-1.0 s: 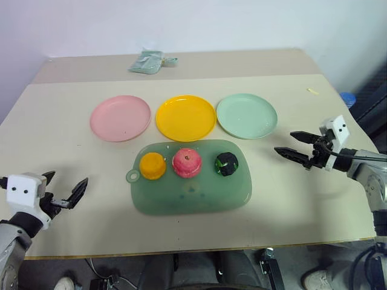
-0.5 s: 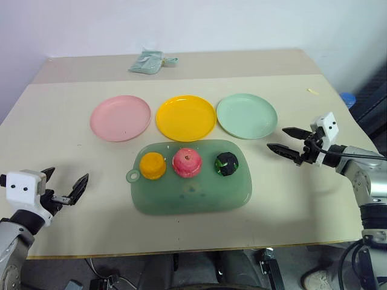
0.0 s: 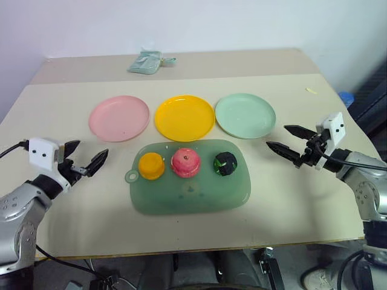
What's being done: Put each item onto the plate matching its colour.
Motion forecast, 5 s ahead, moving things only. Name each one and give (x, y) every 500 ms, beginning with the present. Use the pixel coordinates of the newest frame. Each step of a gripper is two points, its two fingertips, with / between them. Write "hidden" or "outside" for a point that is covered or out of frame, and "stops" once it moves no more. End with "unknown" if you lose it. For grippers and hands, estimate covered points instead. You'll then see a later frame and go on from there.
yellow-orange round cake: (152, 166) (152, 161) (152, 155) (164, 132) (181, 115) stops
pink apple: (187, 163) (187, 163) (187, 163) (187, 163) (187, 163) (190, 160) (181, 147) (159, 135) (137, 122) (132, 121) (132, 121)
dark green toy vegetable: (227, 164) (227, 164) (227, 164) (227, 164) (227, 164) (227, 164) (227, 164) (227, 164) (227, 164) (236, 145) (249, 116)
left gripper: (80, 141)/(108, 149) (115, 140)/(136, 154) (147, 145)/(161, 164) (155, 124)/(170, 143) (169, 111)/(183, 129) (182, 136)/(194, 157) (177, 140)/(190, 160) (161, 138)/(177, 159) (145, 137)/(163, 157) (160, 155)/(175, 178) (164, 158)/(180, 181)
right gripper: (284, 126)/(266, 142) (268, 140)/(253, 161) (252, 155)/(241, 179) (250, 149)/(238, 173) (246, 143)/(232, 167) (243, 142)/(229, 166) (239, 144)/(225, 167) (233, 146)/(220, 168) (227, 149)/(214, 170) (230, 137)/(222, 150) (247, 106)/(235, 114)

